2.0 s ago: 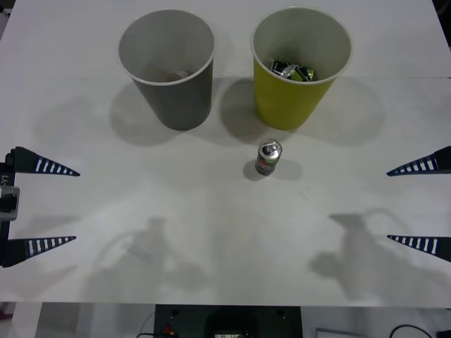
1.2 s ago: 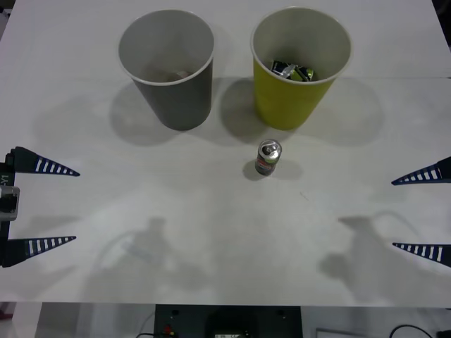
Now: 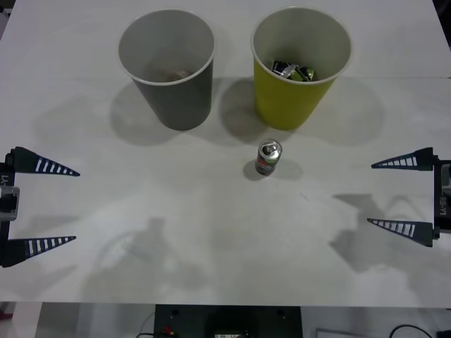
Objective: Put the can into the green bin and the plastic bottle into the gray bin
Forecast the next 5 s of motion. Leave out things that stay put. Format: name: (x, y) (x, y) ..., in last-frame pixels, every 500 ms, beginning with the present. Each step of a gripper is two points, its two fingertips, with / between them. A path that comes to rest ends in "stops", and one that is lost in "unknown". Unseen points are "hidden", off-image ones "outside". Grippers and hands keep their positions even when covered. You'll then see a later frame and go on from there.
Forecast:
small dark soda can: (268, 157) (268, 157) (268, 157) (268, 157) (268, 157) (268, 157) (268, 157) (268, 157) (268, 158) (282, 162) (304, 167)
robot's right gripper: (372, 218)/(375, 168) (342, 209)/(350, 164) (312, 201)/(326, 162) (293, 190)/(312, 156) (274, 182)/(296, 151) (261, 174)/(285, 144) (249, 167)/(274, 139) (250, 161)/(266, 143) (257, 155)/(259, 152) (269, 159)/(271, 156) (290, 165)/(292, 162)

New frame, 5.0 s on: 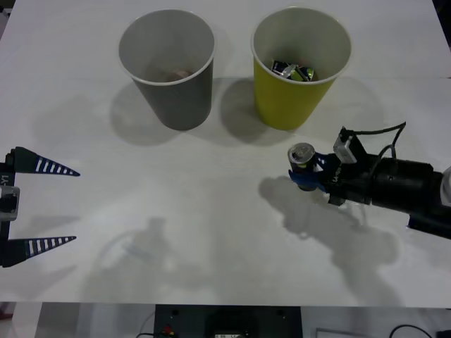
small dark soda can: (304, 167) (324, 160) (344, 141) (370, 106) (364, 66) (339, 43) (315, 41) (302, 60) hidden hidden hidden
robot's right gripper: (290, 165)/(292, 162) (308, 159)/(311, 157) (328, 140)/(331, 138) (359, 107)/(362, 105) (350, 72)/(353, 70) (318, 35)/(321, 33) (299, 30)/(306, 25) (289, 40)/(322, 11) (328, 48)/(353, 17) (358, 90)/(371, 46) (382, 146)/(385, 91)

